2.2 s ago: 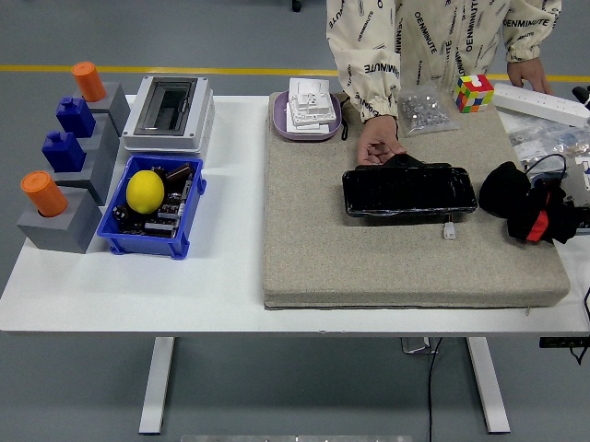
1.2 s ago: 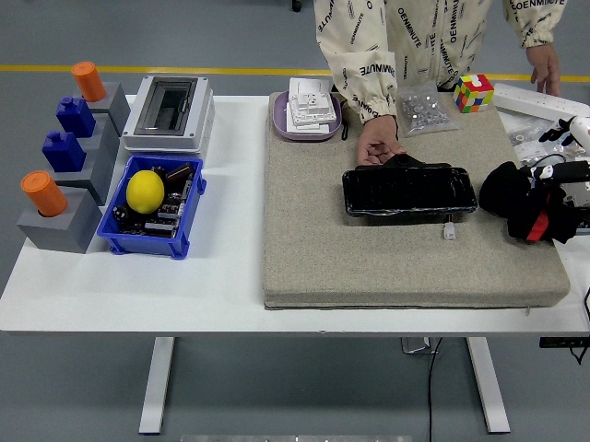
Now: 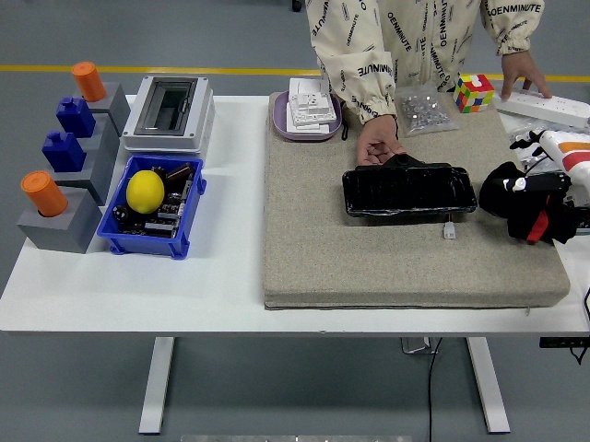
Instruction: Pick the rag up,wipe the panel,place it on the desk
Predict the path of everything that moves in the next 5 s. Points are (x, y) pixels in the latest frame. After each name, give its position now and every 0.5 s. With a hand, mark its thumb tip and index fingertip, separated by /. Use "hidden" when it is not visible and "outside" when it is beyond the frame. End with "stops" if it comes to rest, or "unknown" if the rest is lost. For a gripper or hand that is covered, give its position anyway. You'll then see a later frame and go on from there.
robot hand: (493, 183)/(511, 147) (512, 186)/(532, 156) (521, 191)/(540, 162) (523, 190)/(543, 160) stops
right hand of person in printed jacket: (504, 99)/(549, 97) (504, 96)/(548, 97) (504, 98)/(548, 97) (511, 97)/(551, 94) (504, 101)/(519, 113) (491, 140)/(510, 157) (489, 161)/(515, 178) (486, 161)/(512, 179) (471, 165)/(488, 182) (469, 168)/(485, 180) (471, 166)/(495, 174)
right hand of person in white T-shirt: outside outside outside outside outside outside outside outside outside (138, 7)/(146, 20) (227, 52)/(241, 58)

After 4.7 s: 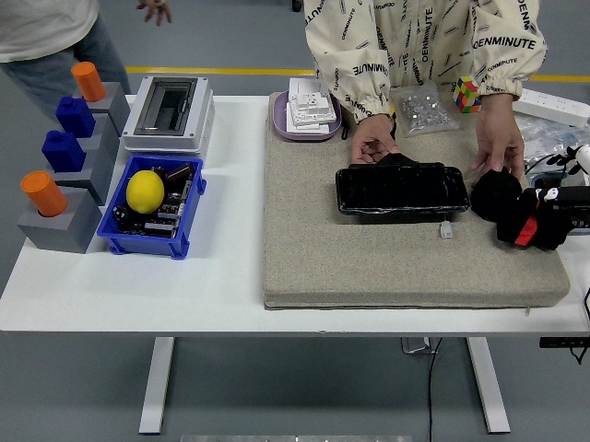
black rag with red band: (520, 209) (520, 209) (520, 210) (520, 238) (517, 238) (517, 237) (518, 242) stops
robot hand: (527, 192)/(547, 162) (528, 191)/(548, 161) (529, 191)/(549, 161) (528, 195)/(550, 165) (533, 206)/(557, 174) (531, 211)/(552, 182) (530, 211)/(550, 185) (539, 201)/(566, 174) (530, 179)/(559, 155) (511, 171)/(525, 161) (501, 194)/(520, 179)
right hand of person in printed jacket: (472, 168)/(493, 178) (471, 164)/(497, 171) (479, 163)/(501, 176) (480, 166)/(488, 184) (480, 157)/(482, 176) (490, 80)/(484, 97) (484, 32)/(479, 48) (461, 65)/(467, 80) (458, 78)/(466, 89) (456, 85)/(466, 96) (460, 88)/(470, 100)
left hand of person in white T-shirt: outside (254, 194)/(251, 228) (500, 146)/(496, 205) (500, 188)/(502, 239) (486, 200)/(489, 252) (407, 242)/(406, 282) (340, 286)/(335, 313) (342, 286)/(336, 313) (340, 284)/(338, 319) (216, 56)/(200, 104) outside
right hand of person in white T-shirt: (138, 7)/(146, 20) (286, 82)/(305, 84) outside outside (297, 88)/(318, 94) (298, 91)/(319, 96) (298, 93)/(320, 98) (296, 92)/(318, 97) (293, 90)/(316, 95) (295, 85)/(313, 87) (237, 39)/(260, 50)

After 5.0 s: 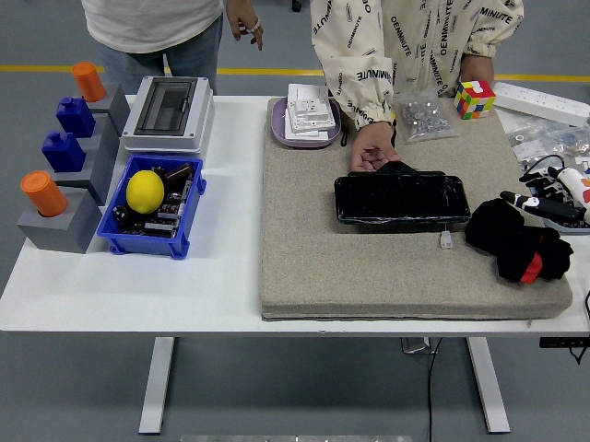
robot hand: (501, 194)/(520, 179) (492, 206)/(508, 189) (486, 215)/(502, 199) (481, 223)/(502, 202) (482, 227)/(504, 203) (480, 228)/(503, 203) (477, 227)/(500, 201) (477, 236)/(507, 209) (475, 239)/(507, 210) (474, 243)/(505, 215) (475, 245)/(501, 213)
right hand of person in white T-shirt: (237, 39)/(260, 50) (199, 19)/(222, 26) (144, 12)/(167, 21) outside outside (155, 21)/(169, 29) (154, 10)/(171, 20) outside outside outside (12, 8)/(25, 12)

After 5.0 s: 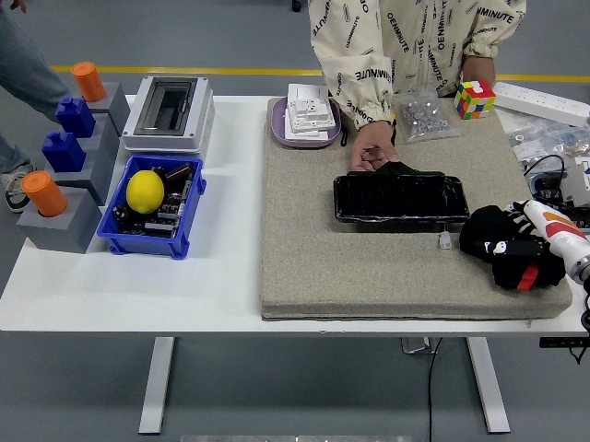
black rag with red band: (513, 248) (514, 248) (518, 244) (524, 241) (527, 241) (537, 219) (523, 207) (504, 201) (472, 200) (431, 198) (388, 200)
robot hand: (475, 245)/(501, 213) (480, 245)/(503, 211) (487, 240)/(510, 206) (496, 243)/(513, 203) (501, 241)/(516, 203) (513, 222)/(525, 181) (499, 211)/(510, 169) (481, 207)/(490, 164) (449, 208)/(457, 166) (410, 207)/(415, 165) (367, 210)/(369, 166)
right hand of person in white T-shirt: (12, 8)/(25, 12) (6, 25)/(20, 30) (0, 57)/(13, 66) outside outside outside outside outside outside outside outside

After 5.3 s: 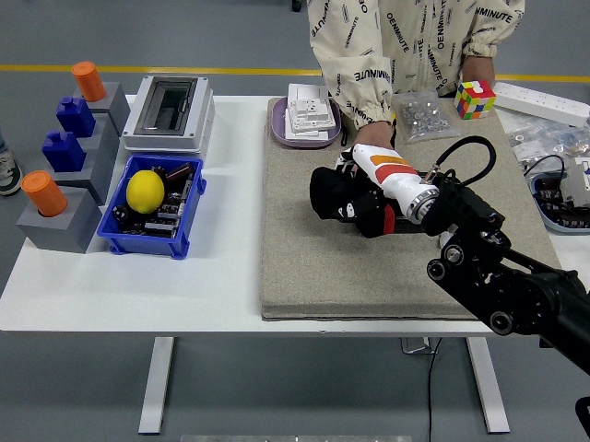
black rag with red band: (358, 201) (355, 200) (401, 195) (466, 193) (489, 196) (472, 198) (435, 196) (380, 199) (344, 209) (372, 206) (413, 199)
robot hand: (336, 212)/(336, 167) (333, 211)/(332, 165) (381, 203)/(381, 159) (449, 202)/(453, 157) (470, 203)/(476, 160) (452, 206)/(457, 163) (414, 206)/(418, 162) (360, 211)/(358, 166) (326, 221)/(320, 176) (354, 216)/(349, 172) (395, 208)/(393, 164)

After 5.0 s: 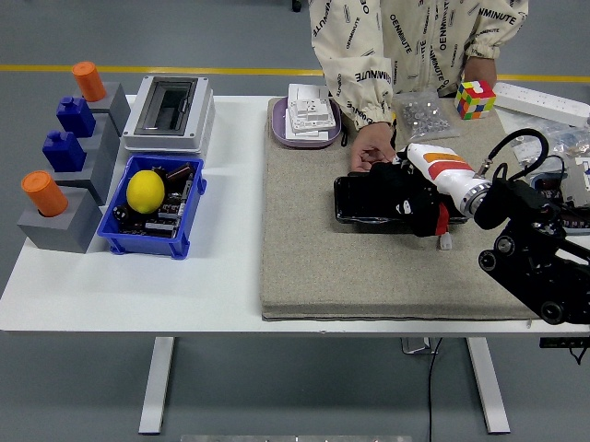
black rag with red band: (413, 199) (457, 196) (496, 200) (497, 197) (461, 194) (416, 194) (370, 203) (342, 211) (369, 206) (430, 201) (497, 199)
robot hand: (395, 208)/(393, 164) (439, 205)/(440, 161) (477, 208)/(483, 164) (478, 205)/(485, 161) (442, 203)/(446, 159) (399, 203)/(399, 159) (353, 213)/(348, 169) (326, 223)/(318, 179) (353, 218)/(347, 174) (414, 211)/(414, 167) (481, 209)/(487, 165)

